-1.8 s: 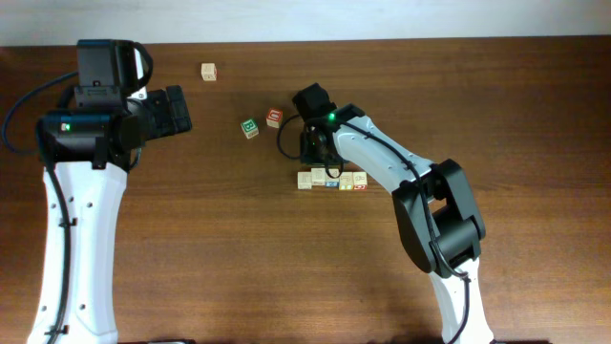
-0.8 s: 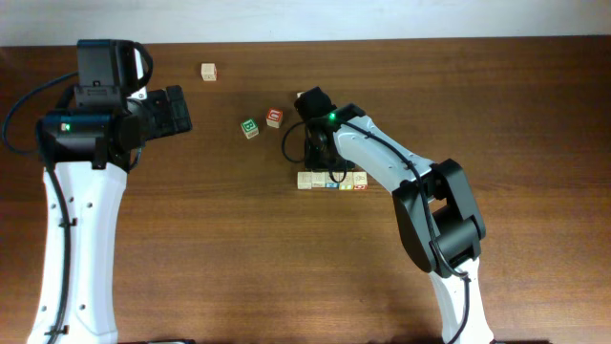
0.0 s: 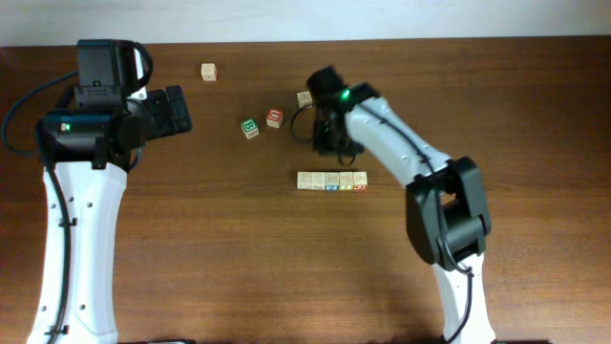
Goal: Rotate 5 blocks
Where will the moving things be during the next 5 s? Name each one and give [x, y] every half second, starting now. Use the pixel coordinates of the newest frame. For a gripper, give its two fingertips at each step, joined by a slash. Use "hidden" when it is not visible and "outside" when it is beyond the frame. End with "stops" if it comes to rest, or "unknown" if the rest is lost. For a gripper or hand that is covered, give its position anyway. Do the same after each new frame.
robot's left gripper: [121, 119]/[178, 106] [121, 119]/[178, 106] [121, 119]/[178, 106] [121, 119]/[178, 106] [121, 119]/[178, 106] [121, 119]/[178, 106] [121, 119]/[178, 106] [126, 124]/[182, 111] [178, 126]/[188, 123] [253, 147]/[253, 147] [274, 168]/[274, 168]
robot's right gripper: [328, 149]/[339, 150] [352, 154]/[364, 155] [350, 164]/[362, 165] [353, 167]/[361, 168] [378, 173]/[389, 174] [367, 183]/[378, 184] [368, 183]/[377, 184] [414, 140]/[427, 143] [439, 150]/[453, 150] [419, 157]/[423, 158] [396, 175]/[397, 176]

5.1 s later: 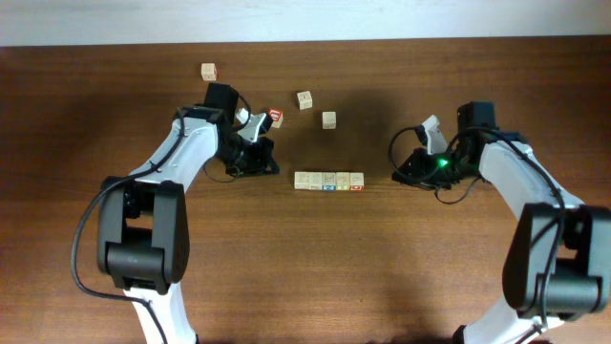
robot's left gripper: [275, 169]/[275, 169] [280, 168]/[280, 168] [285, 172]/[285, 172] [288, 176]/[288, 176] [288, 176]/[288, 176] [287, 178]/[287, 178] [296, 182]/[296, 182] stops
robot's right gripper: [394, 176]/[395, 176] [388, 176]/[389, 176] [388, 176]/[389, 176] [388, 177]/[389, 177] [388, 177]/[389, 177] [388, 177]/[389, 178] [388, 178]/[389, 179] [382, 180]/[383, 180] [383, 175]/[384, 176] [379, 181]/[379, 181] [372, 183]/[372, 183]

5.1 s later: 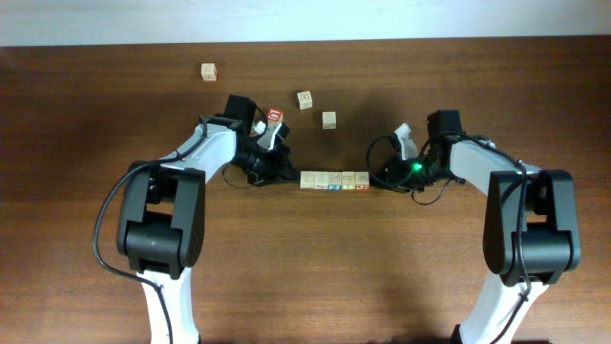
robot's left gripper: [297, 177]/[297, 177] [295, 179]/[295, 179] [296, 178]/[296, 178] [283, 169]/[283, 169] [288, 173]/[288, 173] [292, 176]/[292, 176] [294, 177]/[294, 177] [291, 174]/[291, 174] [296, 176]/[296, 176] stops

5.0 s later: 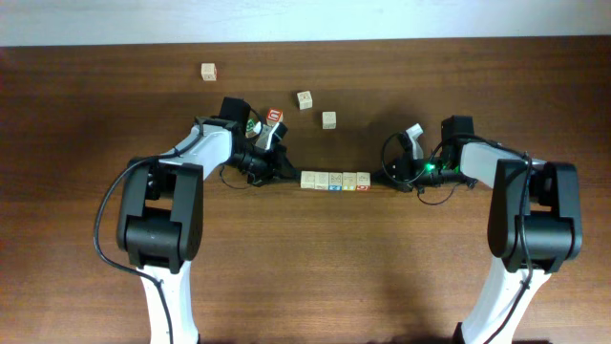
wooden block with red marking: [307, 180] [307, 180] [305, 180] [303, 180] [299, 179] [299, 179] [297, 178] [293, 177] [291, 176] [284, 176] [280, 175]
plain-faced wooden block: [322, 181] [322, 181] [320, 181] [317, 181] [313, 181] [312, 181] [310, 180] [306, 179] [304, 178] [296, 174] [292, 172]
wooden block with blue 5: [335, 182] [335, 182] [333, 182] [331, 182] [327, 183] [327, 183] [324, 183] [320, 183] [317, 179] [308, 172] [304, 170]
wooden block with yellow and blue faces: [349, 182] [349, 182] [347, 182] [345, 182] [340, 183] [340, 183] [338, 183] [333, 185] [330, 180] [322, 169] [316, 166]
wooden block with red letter face: [363, 182] [363, 182] [361, 182] [358, 182] [354, 183] [354, 183] [352, 185] [347, 187] [345, 180] [336, 166] [330, 161]
robot's left gripper: [297, 176]/[297, 176] [297, 176]/[297, 176] [297, 176]/[297, 176] [294, 176]/[294, 176] [290, 175]/[290, 175] [290, 175]/[290, 175] [287, 174]/[287, 174] [285, 173]/[285, 173] [284, 173]/[284, 173] [280, 174]/[280, 174] [277, 174]/[277, 174]
robot's right gripper: [373, 178]/[373, 178] [372, 179]/[372, 179] [371, 180]/[371, 180] [368, 180]/[368, 180] [363, 183]/[363, 184] [363, 186]/[363, 186] [358, 187]/[358, 187] [355, 190]/[355, 190] [355, 183]/[355, 183] [344, 163]/[344, 163] [337, 160]/[338, 160]

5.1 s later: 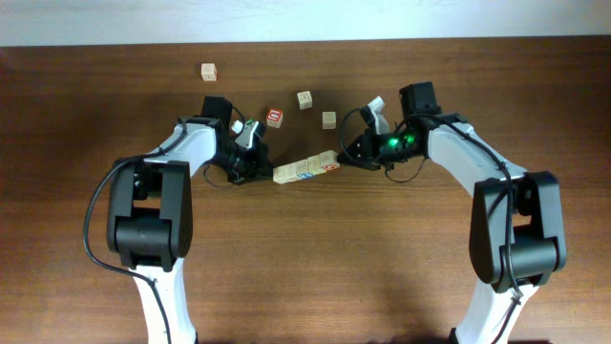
wooden block with red marking: [280, 175] [274, 176] [276, 177] [277, 177] [283, 191] stops
plain-faced wooden block: [291, 172] [286, 174] [289, 177] [290, 178] [243, 265] [230, 283] stops
wooden block with blue 5: [303, 169] [300, 172] [304, 177] [305, 179] [288, 218] stops
wooden block with yellow and blue faces: [315, 165] [313, 169] [318, 176] [319, 180] [341, 232] [349, 240] [347, 234] [345, 228] [342, 221] [350, 178] hidden
wooden block with red letter face: [329, 161] [327, 167] [331, 175] [332, 180] [306, 190] stops
robot's left gripper: [276, 174]/[276, 174] [269, 176]/[269, 176] [269, 175]/[269, 175] [269, 175]/[269, 175] [274, 182]/[274, 182] [237, 167]/[237, 167] [166, 126]/[191, 121] [150, 130]/[203, 120] stops
robot's right gripper: [337, 160]/[337, 160] [333, 166]/[333, 166] [338, 176]/[338, 176] [338, 184]/[338, 184] [333, 189]/[333, 189] [331, 179]/[339, 180] [344, 209]/[370, 213] [343, 237]/[358, 240] [340, 217]/[349, 219] [354, 175]/[365, 175] [318, 161]/[341, 159]

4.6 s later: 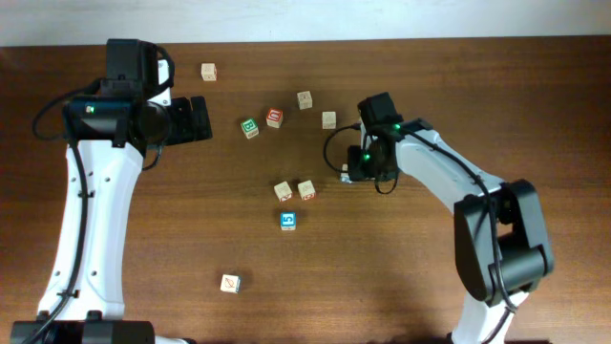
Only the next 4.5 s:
wooden block with red marking: [283, 191] [283, 191] [283, 191] [283, 191] [283, 191] [283, 191] [284, 193] [286, 193] [293, 186] [313, 178]
wooden block with red letter face: [306, 190] [309, 190] [313, 187] [324, 177] [334, 170] stops
robot's right gripper: [350, 172]/[366, 172] [301, 170]/[324, 166] [306, 186]/[315, 183] [325, 168]/[334, 167] [329, 168]/[344, 169] [296, 155]/[317, 153] [277, 184]/[293, 178] [275, 192]/[294, 184] [286, 188]/[297, 183] [304, 176]/[316, 174]

